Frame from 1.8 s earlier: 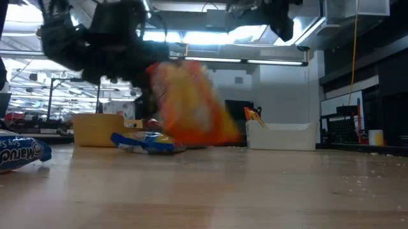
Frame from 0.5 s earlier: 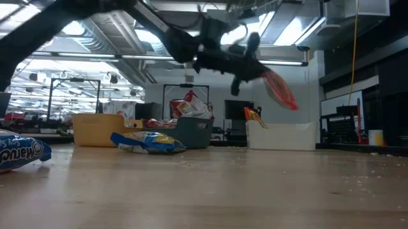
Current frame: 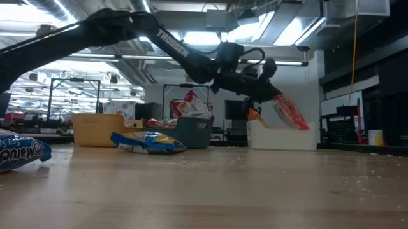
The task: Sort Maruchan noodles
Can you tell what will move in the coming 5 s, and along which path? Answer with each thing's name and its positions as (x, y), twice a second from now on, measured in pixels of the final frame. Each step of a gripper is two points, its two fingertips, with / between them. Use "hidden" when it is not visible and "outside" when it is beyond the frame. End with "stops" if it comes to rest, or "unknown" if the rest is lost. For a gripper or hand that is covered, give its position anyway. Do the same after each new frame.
orange ramen packet: (290, 113) (282, 116) (279, 119) (276, 122) (273, 125) stops
robot's left gripper: (284, 95)/(284, 95) (278, 99)/(278, 99) (274, 107)/(276, 105) (268, 90)/(272, 85) outside outside (115, 72)/(126, 62) (102, 137)/(119, 126) (116, 146)/(132, 134) (136, 150)/(151, 135) (151, 145)/(164, 128)
robot's right gripper: outside outside outside outside outside outside/(279, 8) (257, 45)/(264, 53) (231, 85)/(240, 91) (207, 121)/(217, 127) (192, 140)/(201, 146) (176, 141)/(186, 148)

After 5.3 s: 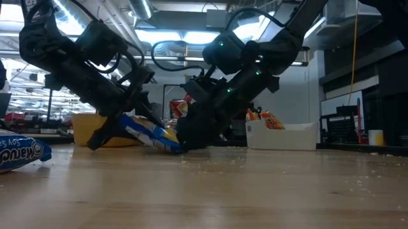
blue ramen packet: (151, 134) (159, 120) (167, 77) (158, 58) (133, 68) (123, 76) (119, 89) (115, 102) (111, 112) (105, 119) (104, 127)
robot's left gripper: (153, 142)/(163, 128) (163, 127)/(169, 116) (177, 88)/(180, 75) (162, 56)/(163, 45) (133, 77)/(137, 68) (112, 79)/(118, 73) (107, 103)/(114, 98) (111, 113)/(119, 108) (111, 111)/(119, 105) (104, 108)/(112, 102) (111, 91)/(118, 85)
robot's right gripper: (176, 141)/(185, 147) (192, 138)/(200, 145) (237, 104)/(242, 108) (255, 90)/(259, 92) stops

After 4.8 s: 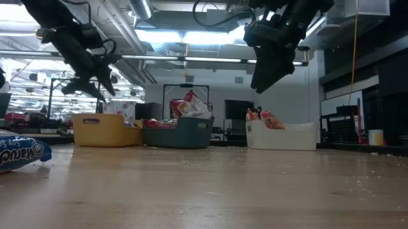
blue ramen packet: (6, 151) (6, 151) (6, 151) (6, 151) (6, 151) (6, 150) (3, 142) (20, 143) (65, 153) (99, 160) (119, 165)
robot's left gripper: (107, 101)/(114, 96) (116, 66)/(123, 55) (57, 42)/(70, 30) (18, 43)/(29, 28) outside outside outside outside (9, 161)/(33, 137) (63, 177)/(95, 145) (105, 163)/(129, 125)
robot's right gripper: (253, 88)/(258, 92) (252, 87)/(257, 92) (245, 97)/(249, 102) (233, 86)/(239, 95) (209, 83)/(219, 98) (171, 87)/(185, 107) (144, 86)/(161, 111) (143, 80)/(162, 108) (151, 90)/(170, 117) (164, 103)/(185, 131) (220, 105)/(249, 141)

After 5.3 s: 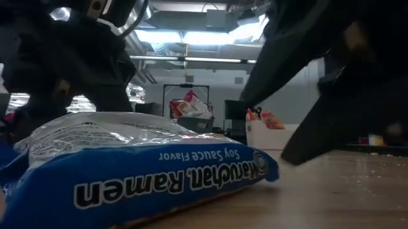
blue ramen packet: (131, 169) (128, 160) (126, 152) (169, 67) (241, 8) (201, 13) (145, 50) (107, 74) (93, 93) (99, 108) (105, 109)
robot's left gripper: (107, 166)/(130, 127) (121, 157)/(142, 115) (104, 142)/(120, 104) (125, 67)/(135, 39) outside (185, 4)/(186, 3) (128, 46)/(128, 46) (101, 63)/(101, 63) (92, 78)/(93, 79) (102, 99)/(103, 99) (129, 88)/(135, 88)
robot's right gripper: (248, 107)/(284, 154) (201, 156)/(231, 184) (202, 153)/(230, 179) (257, 79)/(275, 105) (301, 32)/(312, 48) (313, 43)/(323, 54) (317, 52)/(326, 58) stops

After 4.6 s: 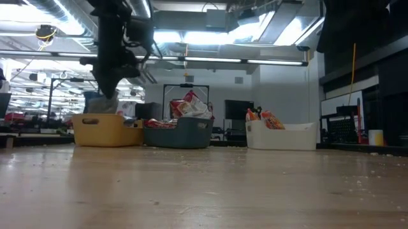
robot's left gripper: (106, 98)/(108, 99) (133, 85)/(139, 84) outside outside outside (102, 10)/outside (109, 42)/(103, 31) stops
robot's right gripper: (318, 53)/(327, 59) (318, 54)/(326, 59) (274, 4)/(280, 13) outside outside/(338, 14) (325, 54)/(328, 67) (319, 56)/(317, 68) (318, 60)/(317, 71) stops

